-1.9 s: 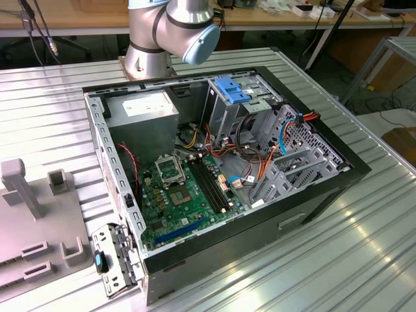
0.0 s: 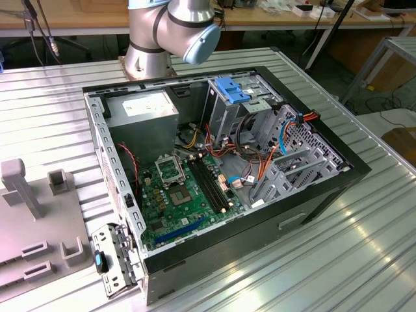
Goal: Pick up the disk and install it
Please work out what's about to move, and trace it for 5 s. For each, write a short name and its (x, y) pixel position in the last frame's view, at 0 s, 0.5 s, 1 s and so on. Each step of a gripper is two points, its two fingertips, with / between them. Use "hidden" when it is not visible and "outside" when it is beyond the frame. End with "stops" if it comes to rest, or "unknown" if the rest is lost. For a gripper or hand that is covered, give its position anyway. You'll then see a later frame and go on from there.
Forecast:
hard disk in blue caddy: (1, 60) (2, 55) (4, 48) (5, 42) (7, 37) (9, 34) (11, 32) (15, 30) (18, 29) (22, 28) (25, 27)

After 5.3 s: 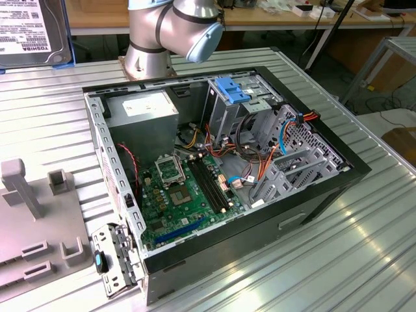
hard disk in blue caddy: (27, 26) (36, 25) (45, 24) (54, 23) (63, 22) (74, 22) (87, 22) (101, 21) (114, 21) (123, 20) (132, 19)

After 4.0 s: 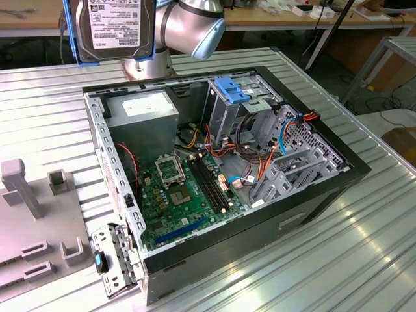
hard disk in blue caddy: (114, 21) (123, 20) (132, 19) (142, 19) (156, 18) (170, 18) (182, 23) (195, 27) (208, 31) (222, 35) (235, 39)
gripper: outside outside outside outside outside outside outside outside outside outside/(226, 9) (231, 5)/(241, 15)

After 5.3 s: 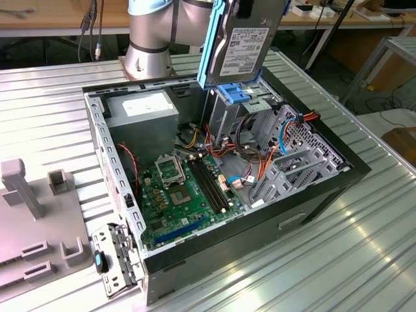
hard disk in blue caddy: (243, 42) (245, 43) (245, 43) (245, 43) (247, 45) (249, 47) (251, 49) (254, 52) (256, 54) (259, 57) (266, 60)
gripper: (233, 7)/(244, 17) (233, 8)/(244, 18) (233, 8)/(244, 18) (234, 8)/(244, 18) (235, 9)/(246, 19) (239, 13)/(250, 24) (240, 15)/(252, 26) (243, 17)/(254, 28) (245, 19)/(257, 30) (250, 22)/(262, 33) (256, 25)/(268, 37)

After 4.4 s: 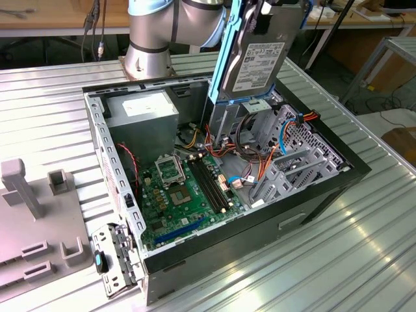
hard disk in blue caddy: (258, 56) (265, 59) (270, 62) (273, 64) (282, 67) (292, 71) (301, 76) (309, 80) (314, 84) (317, 87) (319, 89)
gripper: (248, 21)/(260, 32) (256, 25)/(268, 36) (259, 26)/(272, 37) (263, 30)/(276, 42) (273, 33)/(286, 45) (283, 35)/(297, 47) (296, 45)/(309, 56) (304, 49)/(318, 61) (311, 56)/(326, 68) (313, 57)/(328, 69) (314, 59)/(329, 71)

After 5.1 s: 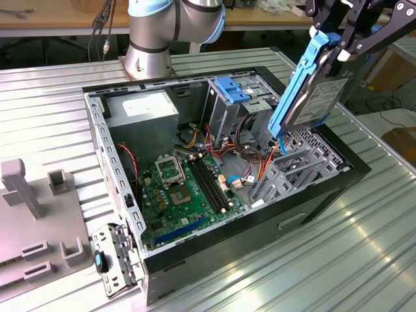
hard disk in blue caddy: (320, 89) (325, 96) (330, 102) (334, 109) (339, 113) (341, 116) (341, 116) (342, 117) stops
gripper: (315, 60)/(330, 72) (321, 65)/(336, 79) (327, 72)/(342, 85) (334, 80)/(350, 94) (341, 87)/(357, 102) (341, 87)/(358, 102) (341, 87)/(358, 102) (341, 87)/(358, 102) (343, 90)/(360, 105) stops

